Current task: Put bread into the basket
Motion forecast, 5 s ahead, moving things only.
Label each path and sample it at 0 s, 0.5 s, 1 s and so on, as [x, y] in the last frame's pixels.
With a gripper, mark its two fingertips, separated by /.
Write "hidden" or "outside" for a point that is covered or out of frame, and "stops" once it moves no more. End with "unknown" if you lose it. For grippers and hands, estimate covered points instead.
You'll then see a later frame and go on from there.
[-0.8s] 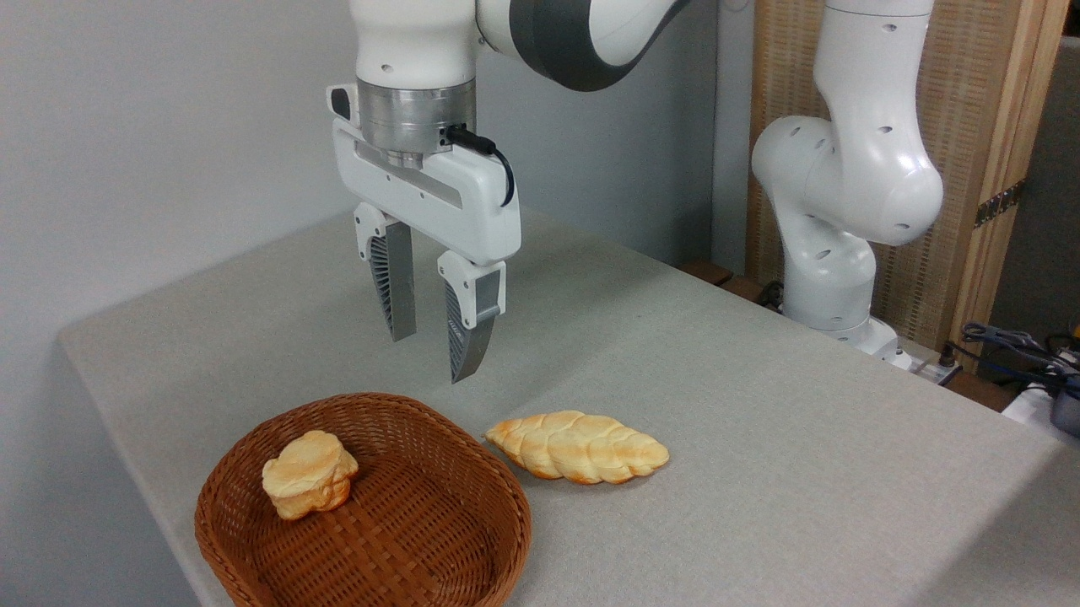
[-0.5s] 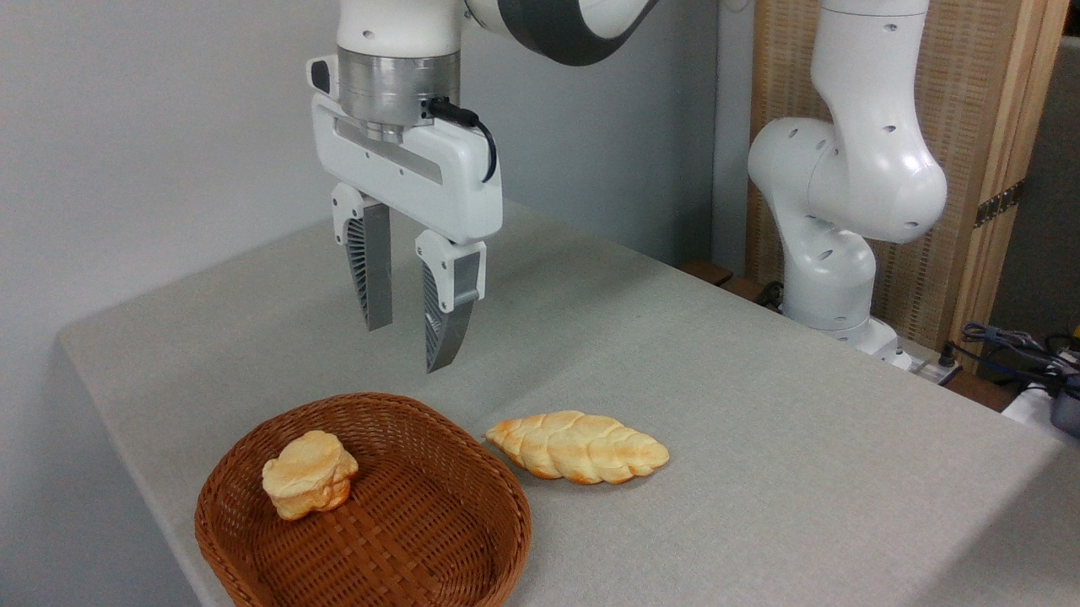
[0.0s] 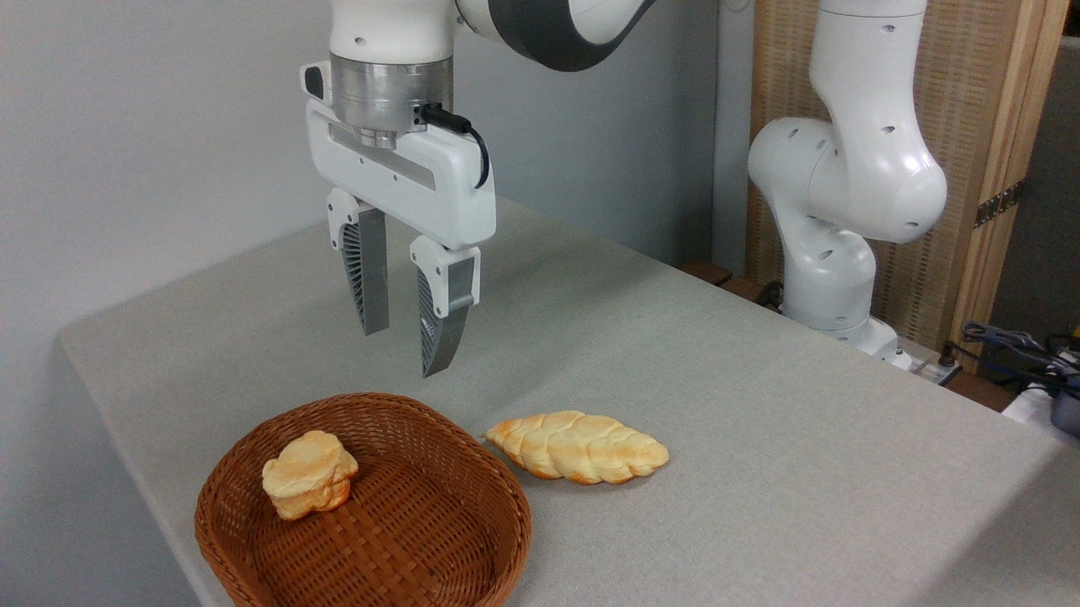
long braided bread: [577, 447] [577, 447] [577, 447] [577, 447] [577, 446] [577, 443] [575, 442] [567, 405] [485, 413] [404, 422] [366, 431]
robot gripper: [368, 334]/[425, 376] [405, 336]/[464, 376] [491, 369]/[542, 415] [526, 399]/[556, 451] [552, 424]/[565, 480] [545, 430]/[555, 477] [547, 432]/[553, 460] [538, 393]/[545, 420] [453, 398]/[468, 428] [368, 403]/[390, 437] [324, 409]/[357, 452]

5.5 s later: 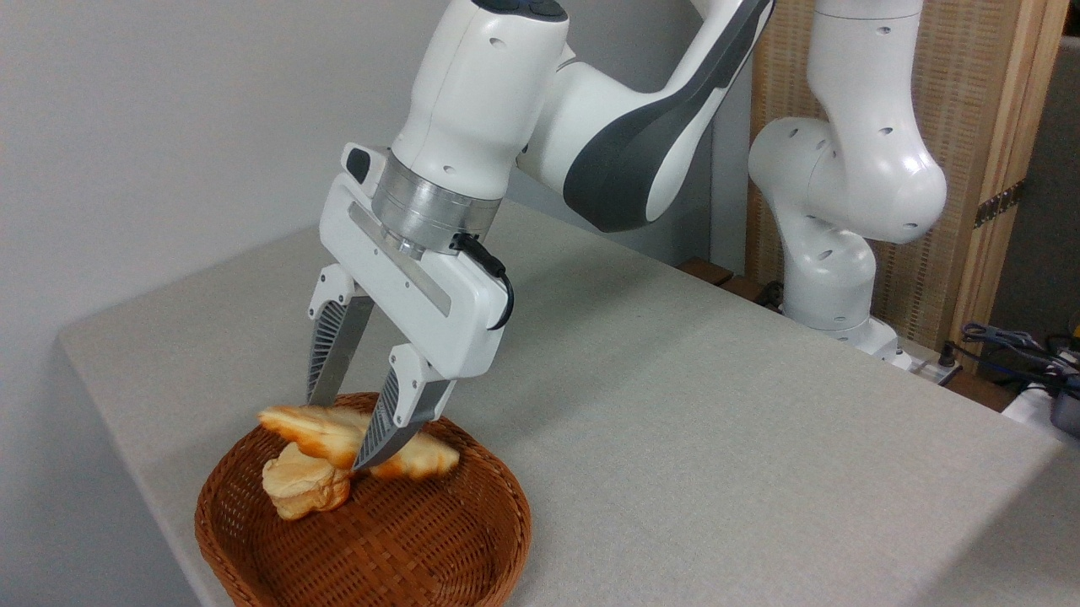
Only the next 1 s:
long braided bread: [358, 442] [349, 528] [349, 528]
robot gripper: [307, 416]/[353, 472] [292, 388]/[348, 455] [337, 320]/[391, 374]

